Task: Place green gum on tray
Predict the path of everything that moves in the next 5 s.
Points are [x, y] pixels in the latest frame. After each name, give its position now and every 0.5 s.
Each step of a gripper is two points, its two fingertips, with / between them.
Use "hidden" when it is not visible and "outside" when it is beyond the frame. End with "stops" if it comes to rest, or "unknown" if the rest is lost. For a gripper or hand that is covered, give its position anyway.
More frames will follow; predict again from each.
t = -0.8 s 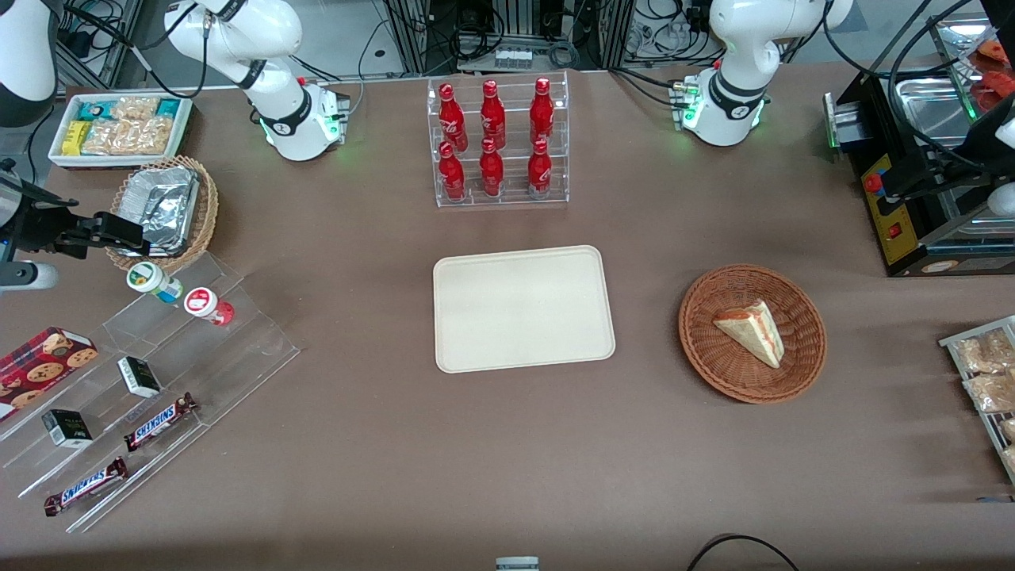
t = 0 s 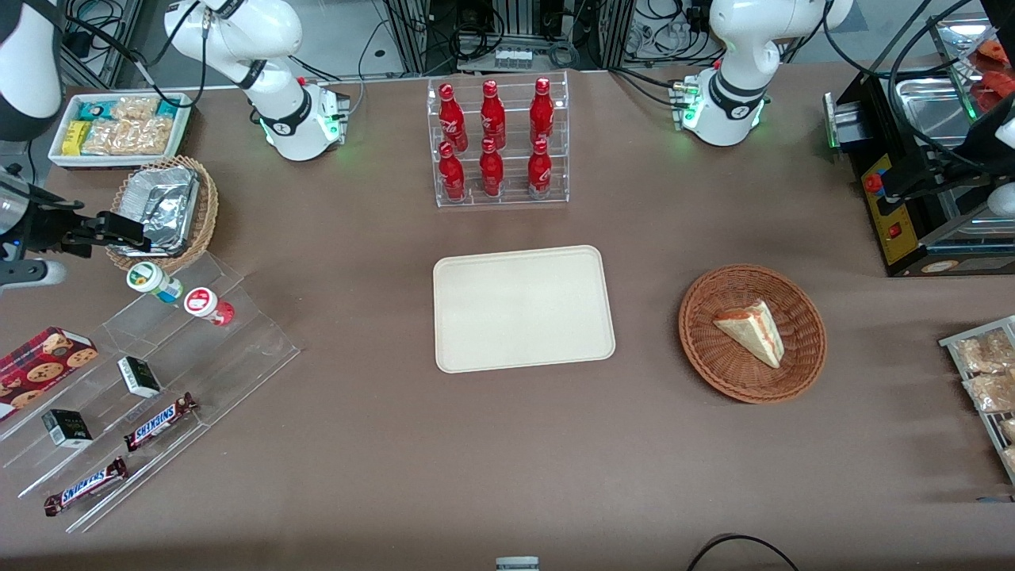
green-lidded gum bottle: [154, 281] [154, 281] [154, 281] [154, 281] [154, 281] [154, 281] [151, 277] [148, 271] [234, 265] [351, 259] [465, 278]
gripper: [93, 251]/[148, 247] [103, 276]/[153, 253] [106, 285]/[151, 258] [119, 284]/[163, 258] [124, 288]/[168, 263] [126, 289]/[169, 265] [137, 287]/[164, 271] [125, 280]/[153, 262] [186, 266]/[217, 249] [325, 255]/[358, 246] [453, 269]/[484, 268]

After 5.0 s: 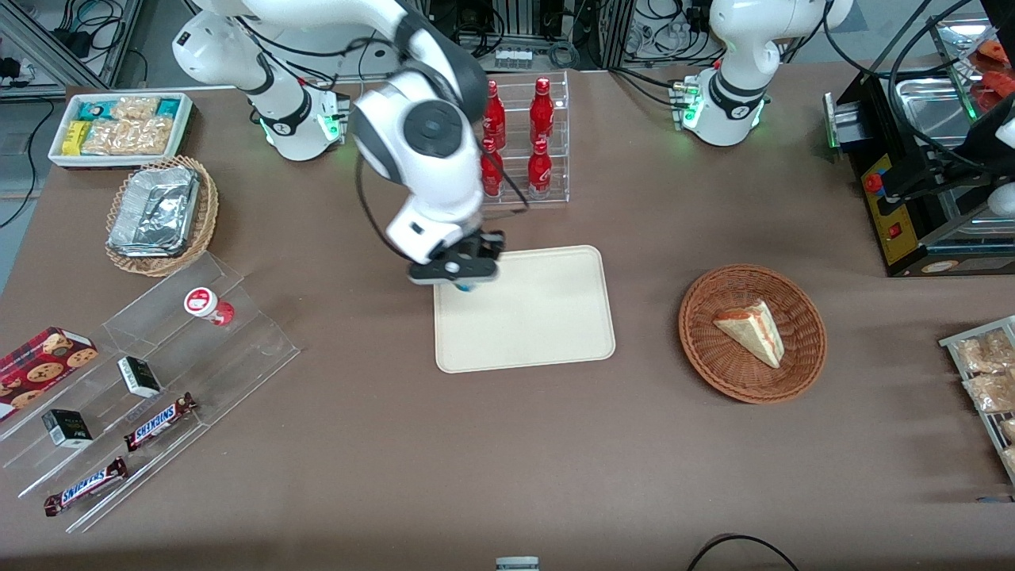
green-lidded gum bottle: [465, 278] [514, 290] stops
gripper: [451, 268]/[482, 267] [504, 282]/[532, 283] [512, 290]/[539, 292] [508, 293]/[534, 295] [506, 293]/[534, 296] [496, 293]/[538, 298] [460, 286]/[507, 289] [329, 261]/[381, 263] [202, 247]/[255, 243] [120, 254]/[175, 247] [101, 254]/[156, 247]

